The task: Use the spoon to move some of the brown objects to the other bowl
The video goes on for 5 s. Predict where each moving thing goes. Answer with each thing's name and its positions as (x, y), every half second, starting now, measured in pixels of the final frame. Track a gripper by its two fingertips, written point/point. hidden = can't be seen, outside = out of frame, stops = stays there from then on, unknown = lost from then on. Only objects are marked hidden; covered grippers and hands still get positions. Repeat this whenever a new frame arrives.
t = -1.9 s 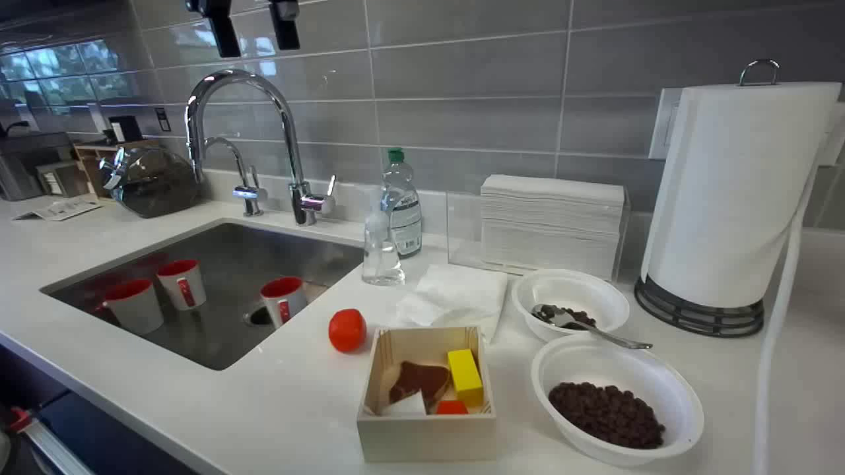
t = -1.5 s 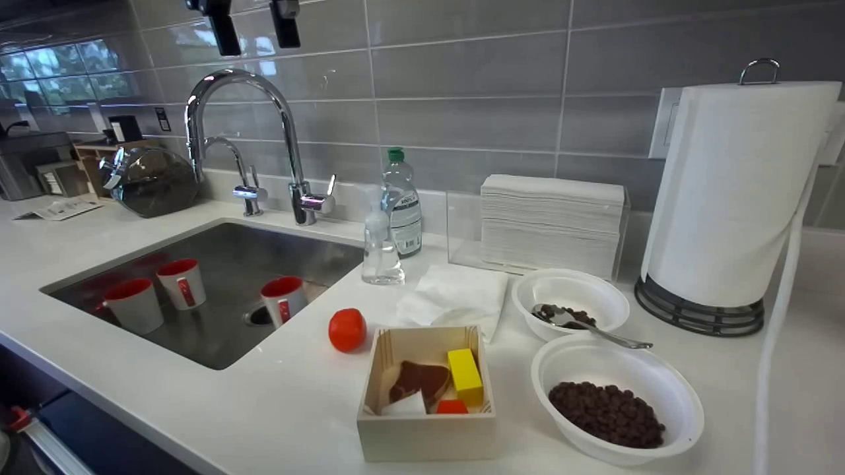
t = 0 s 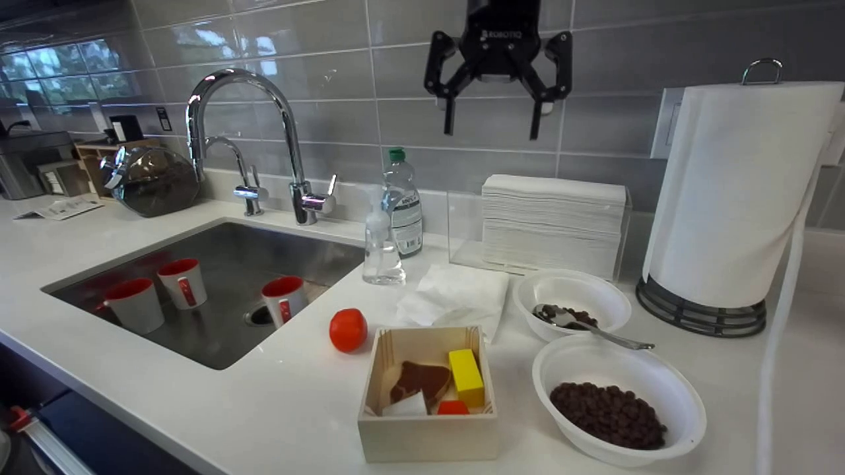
metal spoon: (593, 330) (593, 330) (593, 330) (593, 330) (593, 330) (593, 330) (593, 330) (593, 330) (593, 329) (599, 323) (615, 303)
gripper: (531, 140)/(453, 136) (608, 210)/(524, 190) (639, 269)/(553, 231) (626, 320)/(554, 272) (668, 312)/(592, 259) (663, 319)/(589, 267) (674, 334)/(598, 283) (650, 370)/(577, 313) (637, 383)/(581, 336) (623, 359)/(609, 347) (617, 338)/(613, 335)

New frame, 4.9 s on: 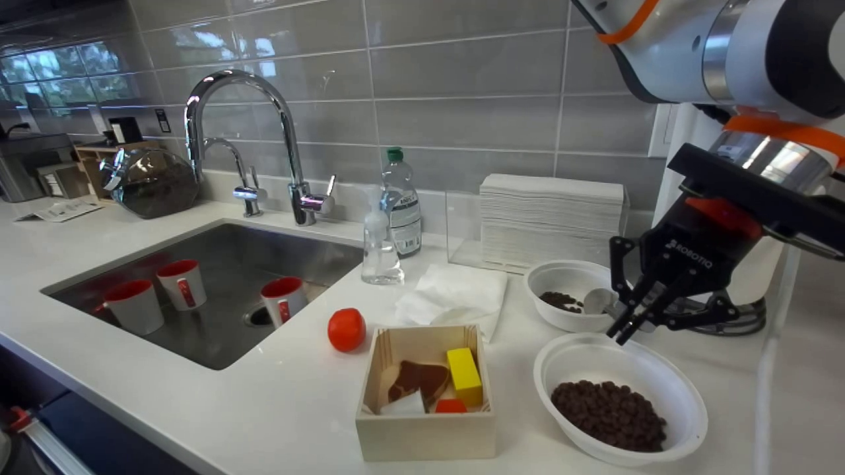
metal spoon: (614, 310) (617, 282) (616, 257) (604, 257) (608, 273) (606, 288) (603, 296) (595, 302) (584, 302) (560, 302) (529, 305)
white bowl with a few brown pieces: (580, 294) (583, 293) (586, 292) (586, 292) (586, 292) (586, 292) (586, 292) (582, 291) (572, 290) (556, 290) (532, 294)
spoonful of brown pieces: (554, 300) (559, 297) (564, 296) (564, 296) (564, 296) (564, 296) (563, 296) (558, 294) (548, 292) (531, 294) (504, 297)
gripper: (617, 342)/(611, 338) (625, 317)/(621, 315) (625, 276)/(621, 273) (609, 271)/(605, 269) (621, 293)/(617, 292) (617, 311)/(613, 310) (612, 325)/(608, 324) (603, 331)/(599, 329) (600, 332)/(596, 331) (576, 327)/(572, 326) (546, 329)/(542, 327)

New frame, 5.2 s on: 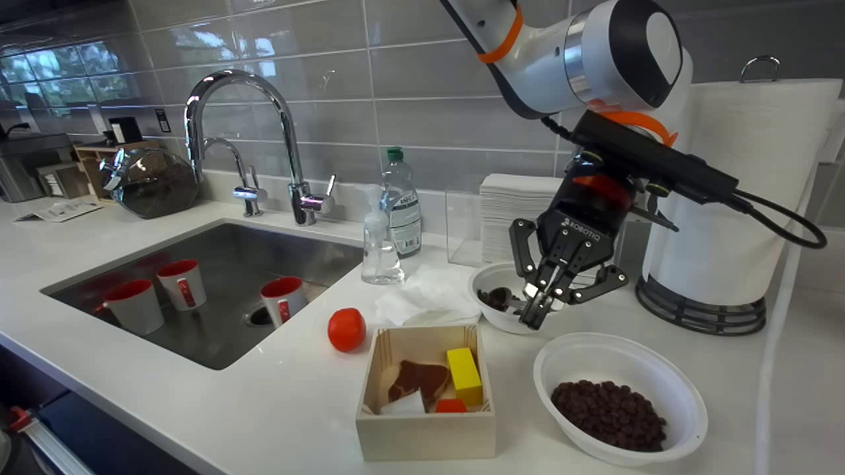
metal spoon: (518, 306) (499, 303) (492, 300) (502, 279) (530, 272) (557, 283) (582, 306) (609, 330) (631, 348) (652, 351) (670, 349)
white bowl with a few brown pieces: (520, 297) (503, 306) stops
white paper napkin: (429, 300) (414, 299) stops
spoonful of brown pieces: (492, 298) (466, 305) (462, 302) (476, 280) (502, 273) (525, 283) (545, 305) (566, 326) (585, 345) (598, 359) (595, 376)
gripper: (531, 327)/(527, 324) (504, 315)/(500, 312) (495, 309)/(491, 306) (498, 290)/(495, 286) (531, 281)/(528, 276) (559, 296)/(555, 291) (580, 321)/(576, 316) (605, 350)/(601, 344) (627, 375)/(622, 367) (650, 371)/(644, 363) (672, 361)/(665, 354)

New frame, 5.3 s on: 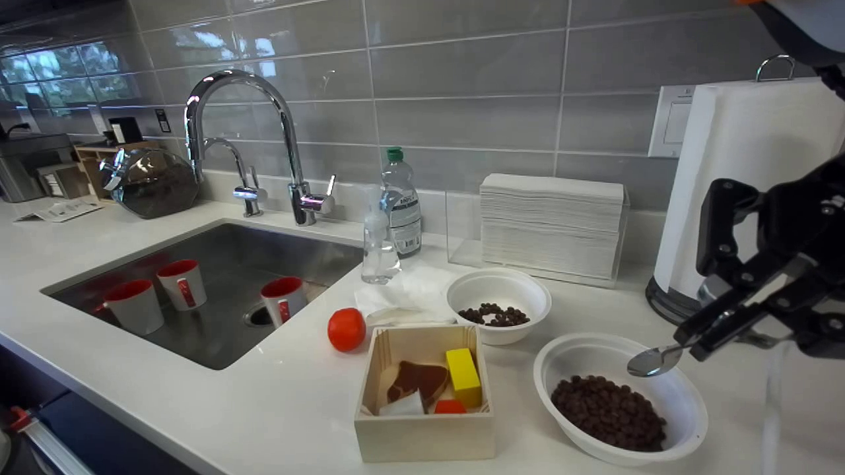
metal spoon: (683, 347) (665, 316) (597, 269) (540, 240) (539, 248) (543, 268) (530, 292) (513, 318) (505, 323) (499, 322) (493, 321)
gripper: (690, 351)/(682, 344) (694, 324)/(686, 317) (636, 268)/(631, 263) (561, 235)/(557, 231) (567, 243)/(562, 239) (569, 270)/(564, 267) (552, 298)/(548, 295) (522, 341)/(518, 338) (516, 346)/(512, 343) (529, 351)/(495, 324) (554, 351)/(484, 296)

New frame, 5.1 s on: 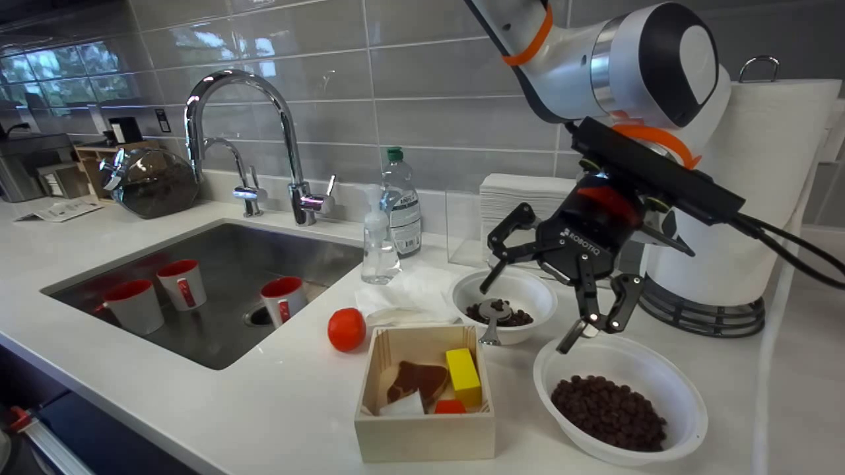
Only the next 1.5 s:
gripper: (557, 349)/(485, 294) (574, 326)/(495, 274) (512, 304)/(440, 266) (464, 277)/(399, 251)

